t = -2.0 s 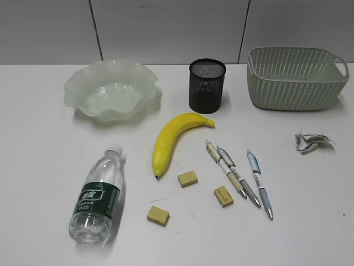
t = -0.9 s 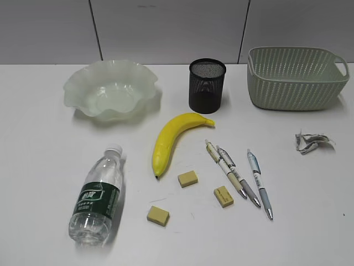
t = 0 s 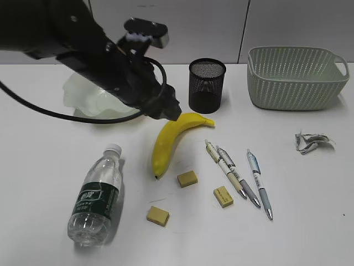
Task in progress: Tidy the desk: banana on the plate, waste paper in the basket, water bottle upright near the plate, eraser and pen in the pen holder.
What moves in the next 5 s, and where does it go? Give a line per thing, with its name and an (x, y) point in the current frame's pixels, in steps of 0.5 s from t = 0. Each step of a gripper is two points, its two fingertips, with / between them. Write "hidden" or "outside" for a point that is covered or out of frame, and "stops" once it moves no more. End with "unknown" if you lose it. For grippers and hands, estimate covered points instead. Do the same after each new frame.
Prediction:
yellow banana: (173, 135) (173, 134) (174, 131) (131, 76) (115, 76) (121, 96) (125, 101) stops
pale green wavy plate: (111, 90) (111, 90) (111, 90) (111, 90) (107, 94) (101, 100) stops
robot's left gripper: (157, 105)/(175, 114) (155, 122)/(176, 131) (157, 139)/(170, 145) (128, 76)/(142, 82) (108, 84)/(121, 88) (108, 100)/(121, 103) (96, 69)/(118, 74) outside/(22, 49) outside stops
robot's right gripper: outside outside outside outside outside outside outside outside outside outside (332, 133)/outside

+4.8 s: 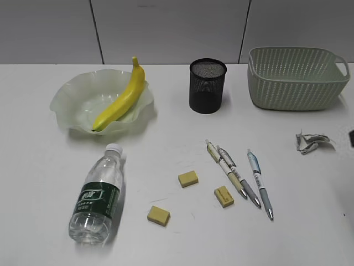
crumpled waste paper: (312, 142) (313, 141) (312, 105) (310, 24) hidden hidden (263, 76) stops
clear water bottle with green label: (97, 197) (97, 197) (97, 197) (97, 197) (97, 197) (97, 197) (97, 197) (97, 197) (97, 197) (96, 185) (87, 156)
robot's left gripper: outside outside outside outside outside outside outside (50, 135)/(77, 139) (92, 160)/(118, 164) (104, 163)/(119, 164) (83, 115)/(99, 117)
robot's right gripper: outside (320, 139)/(341, 123) (321, 120)/(322, 120) (309, 43)/(313, 41) (331, 40)/outside (318, 108)/outside outside stops

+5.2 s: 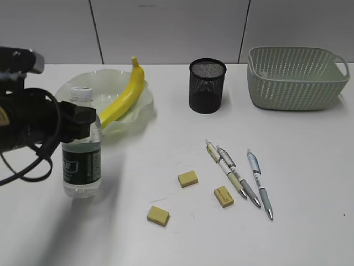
clear water bottle with green label: (82, 144) (91, 140) (99, 139) (104, 140) stops
robot's left gripper: (76, 113)/(92, 116) (77, 108)/(93, 111) (82, 112)/(98, 115) (88, 114)/(110, 121) (80, 87)/(106, 96) (58, 82)/(80, 89) outside outside stops
robot's right gripper: outside outside outside outside outside outside outside outside outside outside (266, 146)/(284, 143)

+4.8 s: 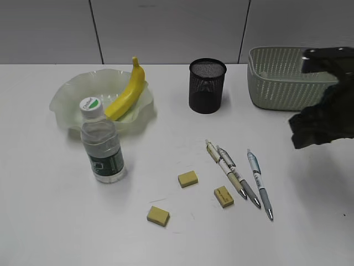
blue pen: (259, 183) (259, 183) (265, 182) (231, 91) (207, 52) (203, 75) (204, 75) (204, 75) (204, 75) hidden (204, 75)
robot's left gripper: outside outside outside outside outside outside outside outside (85, 29)/(99, 34) (215, 137)/(236, 143) (202, 134)/(219, 135)
robot's right gripper: (296, 142)/(314, 139) (245, 153)/(263, 150) (250, 159)/(258, 158) outside (204, 38)/(212, 36) (230, 12)/(255, 4) outside outside stops

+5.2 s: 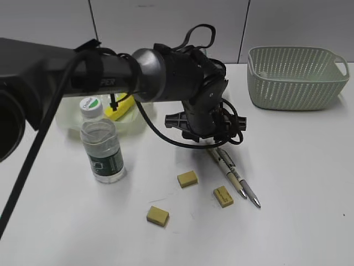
beige pen: (226, 169) (226, 169) (227, 169) (228, 134) (230, 99) (231, 65) (214, 28) (209, 59) (208, 76) stops
robot's left gripper: (199, 138)/(216, 138) (201, 143)/(214, 144) (210, 143)/(219, 143) (216, 140)/(222, 140) (223, 106)/(229, 106) (239, 22)/(245, 25) outside (211, 10)/(216, 13) (203, 15)/(214, 20) outside (71, 32)/(90, 40)

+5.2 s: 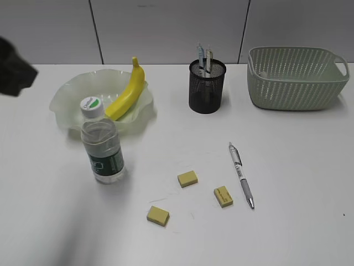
grey pen: (241, 175) (241, 175) (241, 175) (241, 175) (241, 175) (241, 156) (221, 67) (207, 63) (203, 81) stops
robot's left gripper: (5, 66)/(25, 75) outside outside outside outside outside outside outside outside outside outside
robot's right gripper: outside outside outside (303, 145)/(317, 143) (225, 141)/(247, 137) (232, 153)/(238, 152) outside (205, 46)/(216, 43) (246, 18)/(269, 11) outside outside

